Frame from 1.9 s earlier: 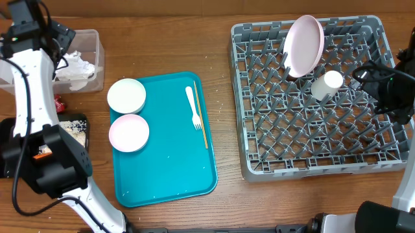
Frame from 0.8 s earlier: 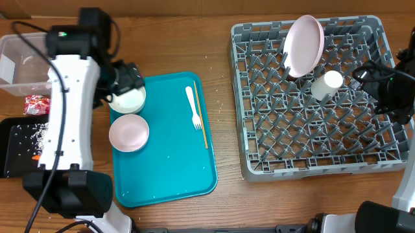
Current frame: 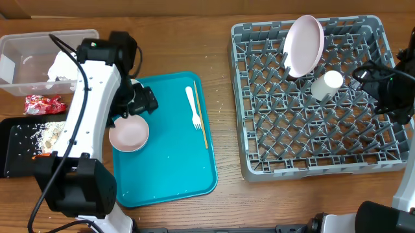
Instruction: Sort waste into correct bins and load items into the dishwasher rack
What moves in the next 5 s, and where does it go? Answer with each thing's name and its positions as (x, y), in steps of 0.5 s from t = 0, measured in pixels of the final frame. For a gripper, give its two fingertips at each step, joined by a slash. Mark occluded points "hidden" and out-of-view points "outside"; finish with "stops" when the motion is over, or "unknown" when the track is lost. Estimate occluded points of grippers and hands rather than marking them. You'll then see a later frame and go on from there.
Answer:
pink bowl: (129, 133) (129, 133) (129, 133) (129, 133) (129, 133) (129, 133) (129, 133) (133, 139) (139, 142) (141, 142) (143, 146)
robot's left gripper: (116, 127)/(149, 115) (131, 145)/(162, 136) (73, 132)/(98, 103) (47, 155)/(58, 119) (46, 157)/(58, 120) (40, 165)/(54, 128) stops
robot's right gripper: (354, 84)/(387, 110) (354, 84)/(387, 110) (354, 84)/(387, 110) (341, 78)/(370, 104) (213, 96)/(247, 100) (145, 137)/(176, 134) (135, 138)/(159, 137) (147, 143)/(163, 143) (161, 139)/(172, 139) (162, 140)/(170, 140) (164, 144)/(164, 144)

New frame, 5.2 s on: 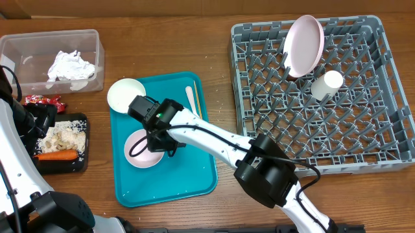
pink bowl: (144, 148) (177, 127) (250, 91) (320, 85) (349, 105) (355, 114) (357, 117) (360, 117) (357, 114) (352, 111) (338, 111)
robot's right gripper: (167, 145)/(167, 145) (194, 127)/(194, 127) (284, 90)/(284, 90) (348, 85)/(348, 85) (371, 109)/(371, 110) (371, 122)/(371, 122) (374, 124)/(374, 124) (371, 122)/(372, 122) (368, 118)/(368, 118) (362, 115)/(362, 115) (336, 116)/(339, 117)

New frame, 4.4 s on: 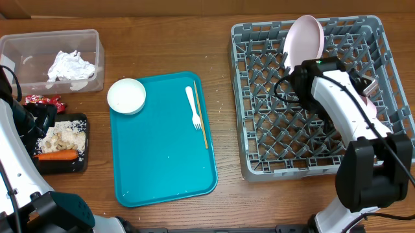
pink bowl: (355, 111) (341, 111) (327, 110) stops
robot's right gripper: (366, 117)/(366, 117) (339, 113)/(341, 114) (316, 108)/(319, 110) (316, 86)/(337, 100) (223, 76)/(253, 87) (161, 104)/(191, 103) (176, 107)/(201, 106) (179, 108)/(199, 108) (181, 112)/(198, 111) (188, 112)/(193, 112) (190, 113)/(192, 113)

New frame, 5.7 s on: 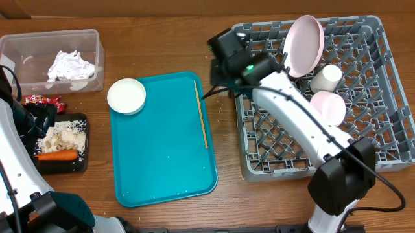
white plastic fork: (224, 74) (242, 75) (247, 87) hidden hidden hidden hidden hidden hidden hidden hidden
wooden chopstick: (201, 115) (201, 115) (201, 115) (201, 115) (201, 115) (201, 115) (199, 116) (194, 118) (199, 110) (227, 86) (252, 71)
robot's right gripper: (225, 72)/(227, 72) (262, 63)/(264, 64) (245, 72)/(265, 73) (219, 85)/(238, 85) (189, 106)/(206, 105) (191, 115)/(207, 114) (190, 118)/(205, 117) (196, 117)/(197, 117) (199, 118)/(199, 118) (261, 57)/(261, 57) (248, 74)/(258, 74)

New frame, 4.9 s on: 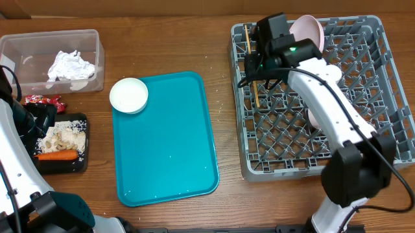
white bowl: (129, 95) (129, 95) (129, 95) (129, 95) (129, 95) (129, 95) (129, 95) (129, 95) (132, 97) (135, 113) (148, 121)
wooden chopstick: (252, 66) (250, 89) stops
robot's left gripper: (39, 164)/(53, 127) (39, 164)/(52, 127) (39, 164)/(53, 127) (39, 164)/(53, 127) (56, 149)/(70, 113) (91, 102)/(122, 84) (117, 92)/(144, 85) (132, 95)/(158, 93) (148, 102)/(153, 102) (152, 115)/(152, 115) (171, 130)/(195, 129)
robot's right gripper: (252, 71)/(254, 71) (244, 82)/(265, 82) (211, 80)/(243, 87) (192, 93)/(225, 99) stops

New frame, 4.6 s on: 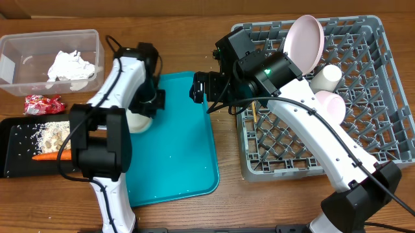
white bowl: (135, 115) (149, 121) (156, 124) (156, 124) (156, 124) (157, 125) (158, 126) (161, 127) (174, 128) (240, 98) (272, 100)
robot's left gripper: (155, 118)/(155, 118) (167, 130)/(196, 128) (130, 92)/(160, 81) (54, 102)/(79, 77) (27, 116)/(50, 88) stops
robot's right gripper: (192, 93)/(225, 99) (192, 93)/(225, 99) (192, 93)/(225, 99) (184, 84)/(216, 92) (144, 136)/(175, 122) (143, 144)/(164, 125) (147, 149)/(161, 137) (155, 146)/(157, 144) (160, 137)/(161, 137) (220, 89)/(220, 89) (277, 73)/(277, 73)

